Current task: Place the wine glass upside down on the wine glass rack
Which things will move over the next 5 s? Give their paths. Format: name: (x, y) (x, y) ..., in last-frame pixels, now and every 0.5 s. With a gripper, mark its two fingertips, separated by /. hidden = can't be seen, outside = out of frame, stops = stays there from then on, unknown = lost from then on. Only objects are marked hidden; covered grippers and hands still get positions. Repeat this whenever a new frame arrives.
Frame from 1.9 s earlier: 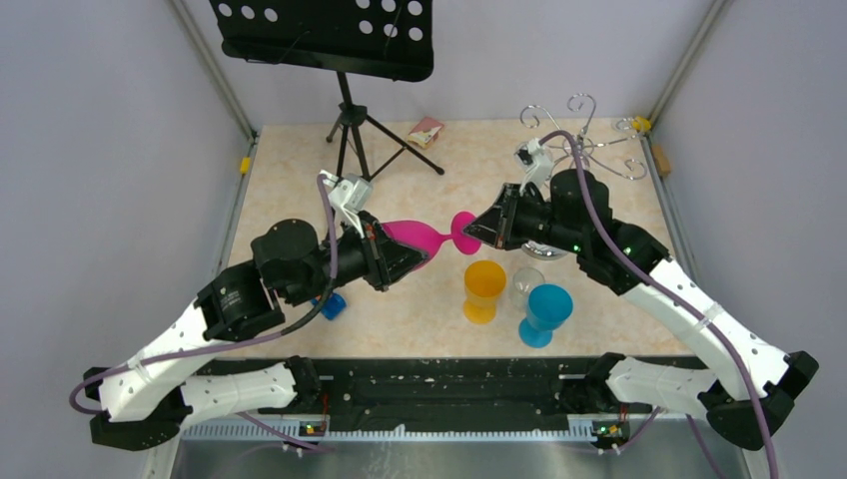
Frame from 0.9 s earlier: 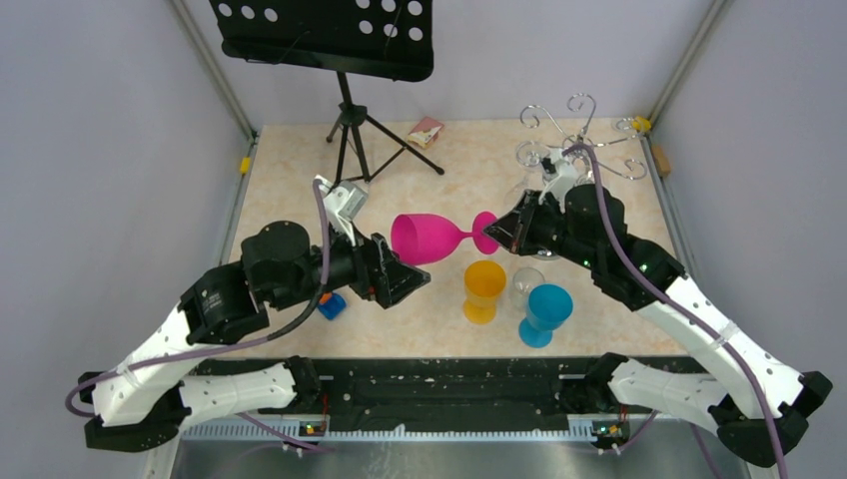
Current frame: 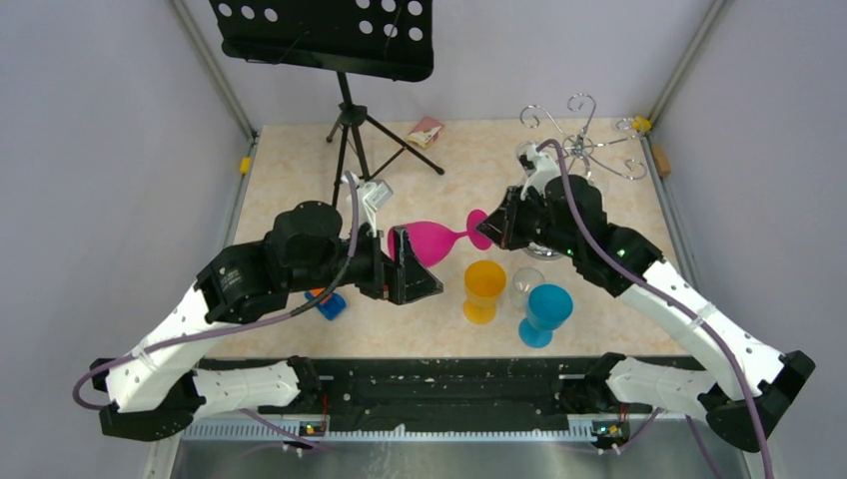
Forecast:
pink wine glass: (431, 239) (425, 221) (418, 261) (412, 263) (418, 261) (418, 264) (419, 267) (419, 267) (417, 267) stops
robot's left gripper: (412, 276)/(443, 286) (429, 268)/(450, 268) (412, 222)/(424, 200) (381, 226)/(393, 204) (382, 238)/(394, 216) (392, 249)/(401, 233) (405, 257)/(410, 249) (394, 248)/(406, 238) (400, 257)/(406, 251) (406, 252)/(409, 249) (409, 248)/(409, 248)
robot's right gripper: (478, 225)/(478, 225) (468, 202)/(468, 202) (454, 220)/(454, 220) (432, 228)/(432, 228) (422, 246)/(422, 246) (415, 257)/(415, 257) stops

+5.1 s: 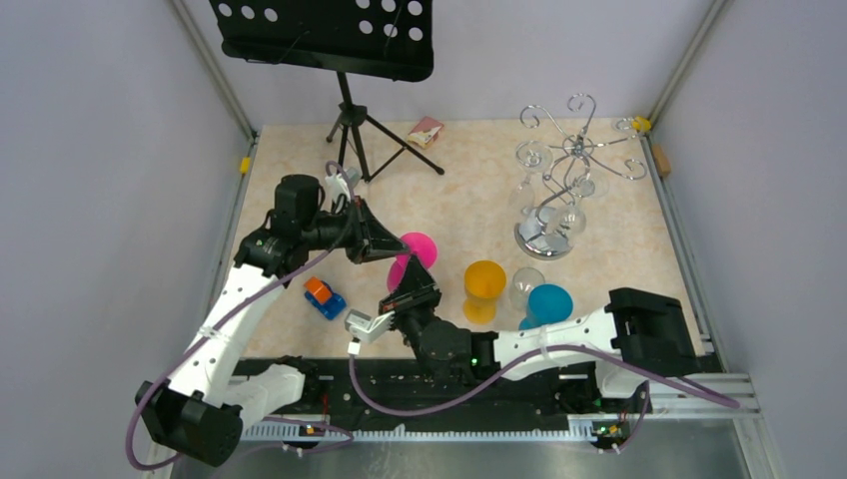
pink wine glass: (410, 265) (393, 262) (362, 246) (354, 249) (357, 253) (360, 258) (362, 263) (368, 270) stops
robot's left gripper: (409, 248)/(409, 248) (400, 244)/(400, 244) (377, 235)/(377, 235) (367, 236)/(367, 236) (371, 242)/(371, 242) (375, 246)/(375, 246) (376, 250)/(376, 250) (381, 255)/(381, 255) stops
robot's right gripper: (411, 256)/(411, 256) (401, 269)/(404, 250) (382, 280)/(393, 247) (368, 268)/(393, 231) (417, 170)/(462, 155) (509, 88)/(553, 96) (539, 89)/(585, 96) (558, 125)/(595, 130) (575, 136)/(586, 138) (579, 136)/(583, 137) (575, 136)/(579, 136)

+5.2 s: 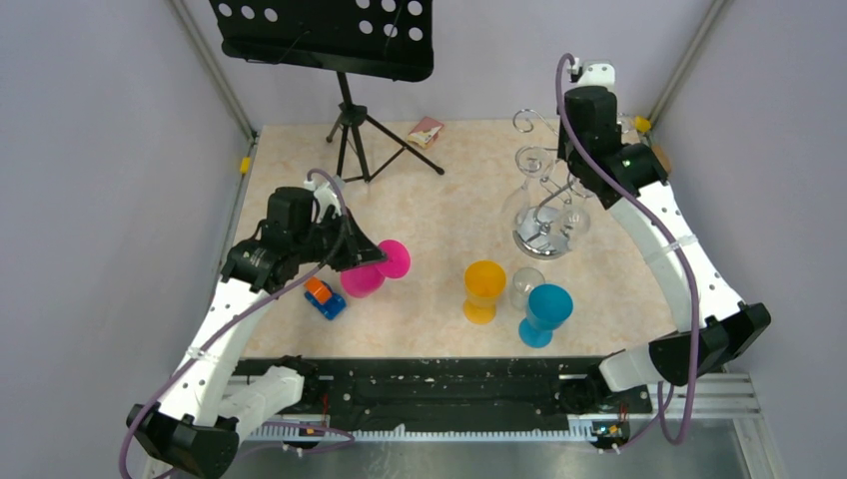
pink wine glass: (373, 270) (373, 270) (373, 270) (374, 269) (375, 269) (375, 269) (374, 270) (378, 283) (387, 301) (392, 301) (410, 273)
chrome wine glass rack: (560, 184) (549, 180) stops
round clear wine glass: (574, 212) (574, 208) (576, 203) (575, 196) (574, 191) (578, 195) (582, 200) (584, 201) (584, 201) (584, 195) (584, 193)
robot's left gripper: (386, 255)/(386, 255) (386, 255)/(386, 255) (386, 255)/(386, 255) (387, 254)/(387, 254) (388, 253)/(388, 253) (388, 253)/(388, 253) (387, 254)/(387, 254) (388, 263)/(388, 263) (391, 284)/(391, 284) (395, 279)/(395, 279) (403, 260)/(403, 260)
robot's right gripper: (572, 136)/(577, 136) (557, 134)/(561, 133) (549, 133)/(553, 132) (540, 129)/(544, 127) (544, 120)/(549, 119) (534, 125)/(564, 116) (532, 128)/(571, 120) (549, 112)/(596, 111) (563, 140)/(605, 148) (536, 193)/(572, 202) (548, 205)/(582, 217)

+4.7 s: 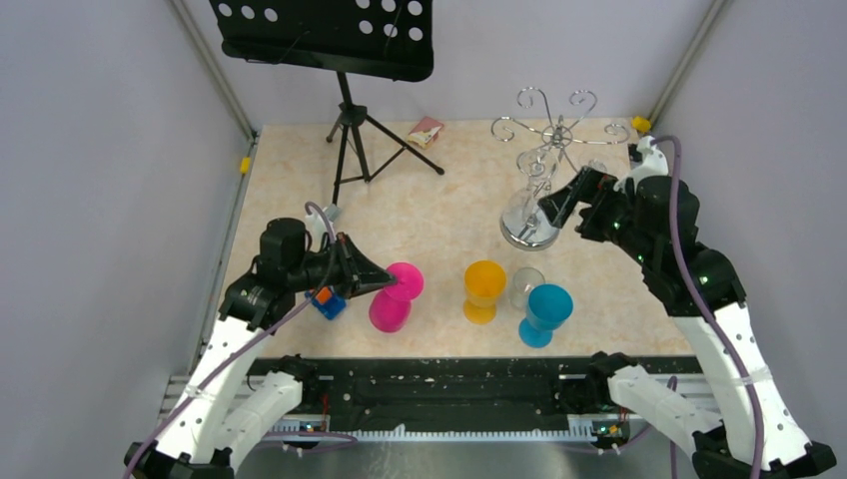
pink wine glass: (394, 299) (421, 255) (455, 210) (485, 178) (499, 162) (504, 156) (508, 153) (513, 151) (511, 149) (505, 147) (503, 152)
robot's left gripper: (396, 278)/(396, 278) (413, 237)/(413, 237) (447, 177)/(447, 177) (482, 144)/(482, 144) (492, 132)/(492, 132) (501, 129)/(501, 129) (513, 132)/(513, 132) (510, 129)/(510, 129) (507, 119)/(507, 119) (497, 120)/(497, 120) (488, 124)/(488, 124)
robot's right gripper: (542, 199)/(579, 209) (541, 204)/(571, 217) (551, 212)/(578, 227) (550, 214)/(575, 226) stops

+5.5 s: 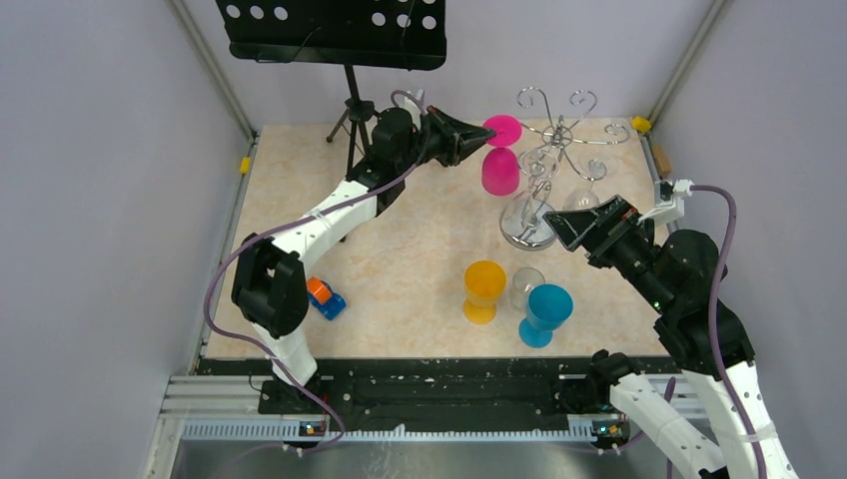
robot's left gripper: (494, 132)/(494, 132) (487, 142)/(492, 126) (440, 154)/(456, 137) (371, 230)/(401, 228) (362, 274)/(394, 275) (359, 284)/(390, 286) stops
robot's right gripper: (547, 212)/(569, 224) (546, 212)/(568, 225) (547, 211)/(570, 224) (547, 195)/(575, 209) (542, 146)/(580, 156) (535, 130)/(571, 133) (539, 125)/(564, 124) (549, 118)/(558, 117) (552, 117)/(553, 117) (548, 116)/(548, 116) (536, 118)/(536, 118)

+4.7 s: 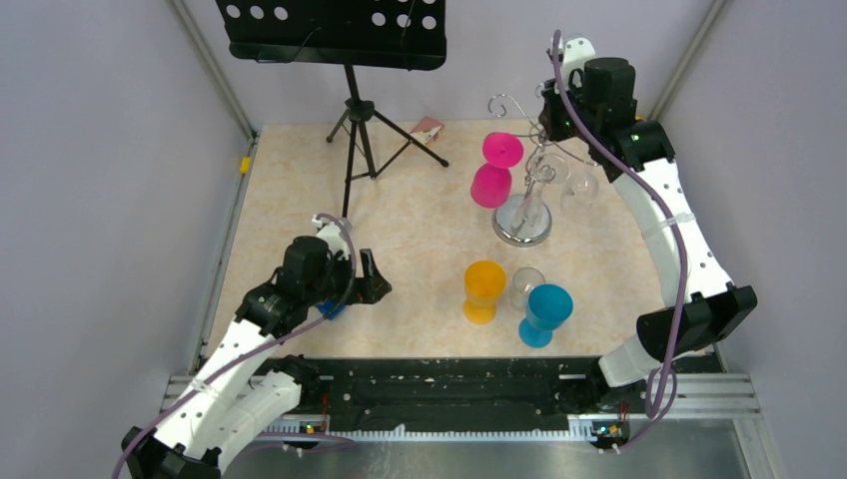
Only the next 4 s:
chrome wine glass rack: (535, 172) (530, 170) (526, 168) (523, 167) stops
round clear wine glass: (582, 184) (579, 175) (575, 166) (573, 160) (573, 160) (573, 160) (573, 161) (571, 167) (567, 176)
robot's right gripper: (540, 117)/(541, 117) (532, 118)/(533, 118) (523, 117)/(524, 116) (522, 116)/(533, 109) (522, 104)/(551, 99) (526, 80)/(557, 83) (513, 106)/(537, 107) (515, 115)/(525, 115) (520, 114)/(522, 113)

